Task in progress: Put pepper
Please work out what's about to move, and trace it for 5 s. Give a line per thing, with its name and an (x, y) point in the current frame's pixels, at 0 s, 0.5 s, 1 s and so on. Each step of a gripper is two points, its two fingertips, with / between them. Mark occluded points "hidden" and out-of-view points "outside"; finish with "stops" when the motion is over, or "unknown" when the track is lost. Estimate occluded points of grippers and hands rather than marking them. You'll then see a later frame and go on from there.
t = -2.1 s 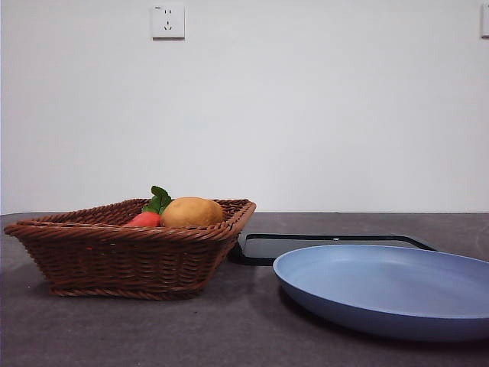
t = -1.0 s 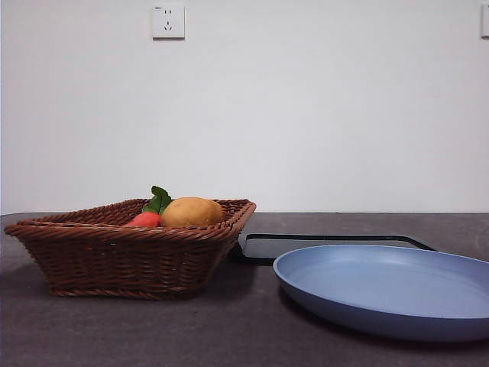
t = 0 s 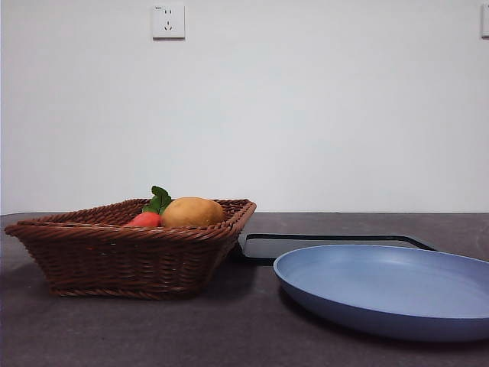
blue plate: (397, 291) (397, 291) (397, 291) (396, 288) (401, 208) (398, 115) (391, 89) (390, 87) (390, 88) (375, 167) (281, 170)
green pepper: hidden hidden hidden hidden hidden hidden hidden hidden (167, 218) (189, 116) (246, 112)
black tray: (342, 250) (342, 250) (342, 250) (342, 250) (342, 250) (342, 250) (342, 250) (345, 250) (353, 251) stops
left gripper: outside outside outside outside (61, 101)/(96, 73) (100, 170)/(136, 159) (128, 233)/(160, 235) (134, 243)/(156, 248) (140, 223)/(156, 229) (165, 121)/(185, 127) (218, 119)/(240, 126)
right gripper: outside (456, 226)/(487, 226) (457, 261)/(487, 261) (465, 274)/(485, 277) (479, 189)/(486, 194) (480, 99)/(487, 105) (473, 77)/(486, 83) (471, 76)/(483, 83) (471, 76)/(483, 83) (448, 155)/(460, 159) (366, 159)/(380, 160)

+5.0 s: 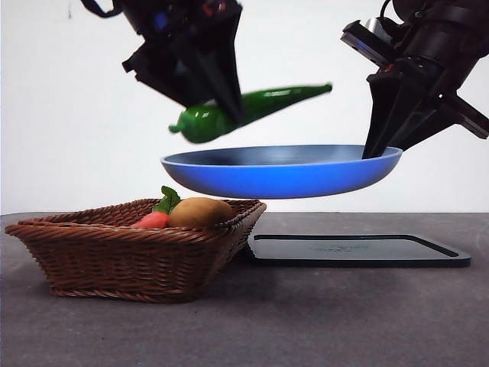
blue plate: (281, 171) (274, 167) (273, 163) (312, 161) (360, 200) (352, 228) (353, 237) stops
green pepper: (246, 110) (252, 148) (238, 151) (286, 151) (349, 193) (343, 220) (344, 229) stops
left gripper: (219, 118)/(240, 125) (213, 153)/(237, 157) (205, 154)/(244, 157) (224, 52)/(257, 33) outside outside outside outside outside outside outside
right gripper: (366, 159)/(380, 160) (362, 153)/(377, 156) (361, 149)/(377, 154) (392, 151)/(406, 157) (426, 197)/(436, 200) (414, 227)/(424, 230) (417, 218)/(433, 223) (432, 148)/(459, 161) outside outside outside

